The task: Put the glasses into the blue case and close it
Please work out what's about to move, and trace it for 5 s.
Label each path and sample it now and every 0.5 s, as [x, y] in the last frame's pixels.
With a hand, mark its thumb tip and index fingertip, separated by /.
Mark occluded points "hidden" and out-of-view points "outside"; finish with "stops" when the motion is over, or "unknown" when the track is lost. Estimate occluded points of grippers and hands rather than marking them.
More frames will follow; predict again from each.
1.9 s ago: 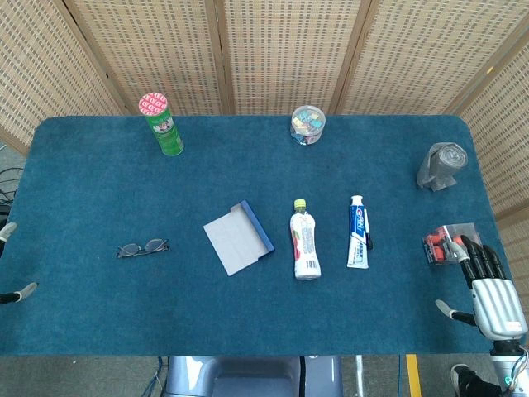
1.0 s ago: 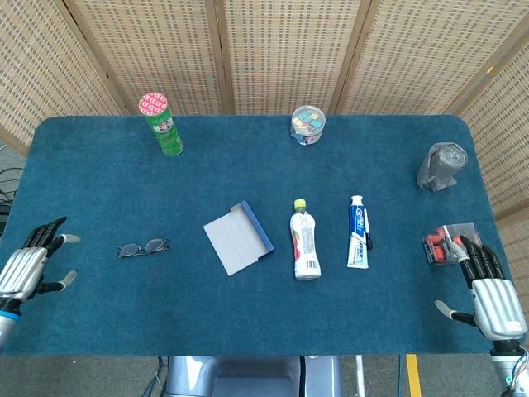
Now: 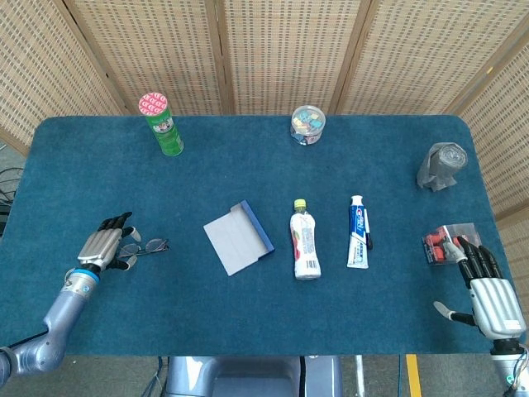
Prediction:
wire-framed glasses: [142, 248] [142, 248] [143, 248] [143, 249] [143, 248] [158, 241] [200, 238] [233, 237] [243, 238] stops
left robot hand: [135, 257]/[140, 240] [141, 256]/[144, 244] [140, 252]/[143, 246] [141, 252]/[142, 249] [140, 250]/[141, 246] [155, 240]/[158, 237] [196, 236]/[200, 232] [229, 236]/[234, 231] [240, 238]/[245, 232] [245, 234]/[262, 209] [238, 236]/[258, 207]

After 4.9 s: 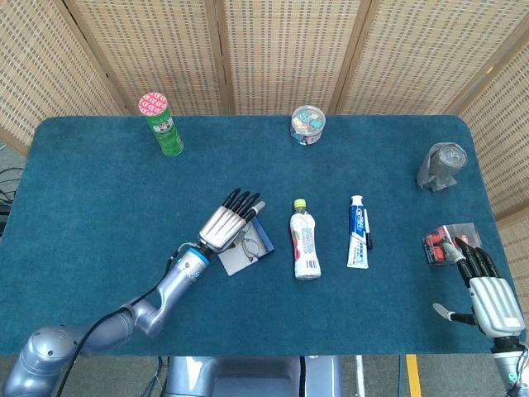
wire-framed glasses: [246, 237] [246, 237] [246, 237] [246, 237] [246, 237] [247, 236] [250, 234] [250, 233] [241, 238] [220, 247] [184, 260]
blue glasses case: [239, 237] [239, 237] [239, 237] [239, 237] [239, 237] [240, 237] [244, 234] [247, 232] [240, 237] [220, 245] [185, 259]
left robot hand: [243, 233]/[264, 203] [216, 248]/[234, 226] [202, 256]/[217, 239] [206, 253]/[221, 235] [210, 250]/[224, 233] [213, 248]/[227, 232] [216, 243]/[228, 231] [222, 237]/[232, 228] [220, 237]/[228, 229] [204, 243]/[210, 235] [167, 257]/[174, 249]

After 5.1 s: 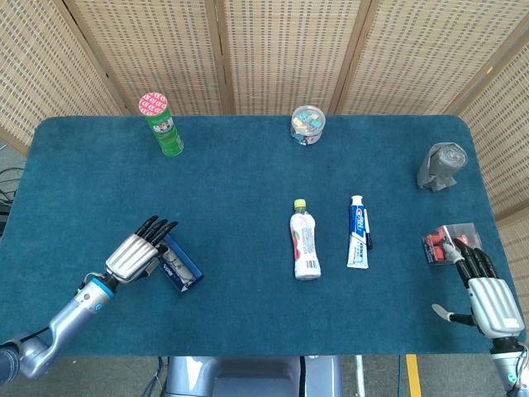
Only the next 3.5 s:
left robot hand: [158, 261]/[165, 252] [167, 255]/[175, 248] [173, 254]/[185, 241] [166, 263]/[188, 229] [162, 276]/[193, 233] [167, 283]/[199, 245] [170, 283]/[192, 256] [168, 281]/[199, 246]

